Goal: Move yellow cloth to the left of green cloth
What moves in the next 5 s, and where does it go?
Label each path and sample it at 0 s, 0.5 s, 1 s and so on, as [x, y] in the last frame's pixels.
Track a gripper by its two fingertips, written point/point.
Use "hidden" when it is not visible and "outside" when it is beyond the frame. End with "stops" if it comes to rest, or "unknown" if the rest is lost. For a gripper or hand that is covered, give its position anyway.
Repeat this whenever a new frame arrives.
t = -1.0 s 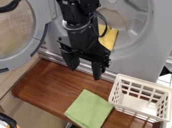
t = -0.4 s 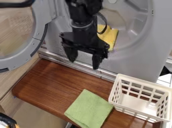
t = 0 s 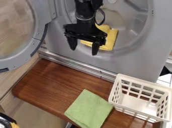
yellow cloth: [100, 37] [100, 37] [100, 37] [100, 37] [99, 37] [94, 36] [88, 42] [74, 59] [65, 73] [64, 79] [63, 84]
black robot gripper: [73, 50]/[94, 55] [81, 36]/[99, 42] [85, 36]/[98, 40] [88, 39]/[96, 42] [90, 41]/[94, 43] [86, 38]/[91, 39] [80, 42]/[85, 44] [64, 58]/[69, 61] [53, 73]/[58, 76] [52, 80]/[58, 83] [51, 84]/[58, 87]

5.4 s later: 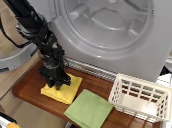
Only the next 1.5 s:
black robot gripper: [51, 88]/[58, 90] [58, 80]/[70, 84] [66, 72]/[82, 77] [72, 65]/[91, 71]

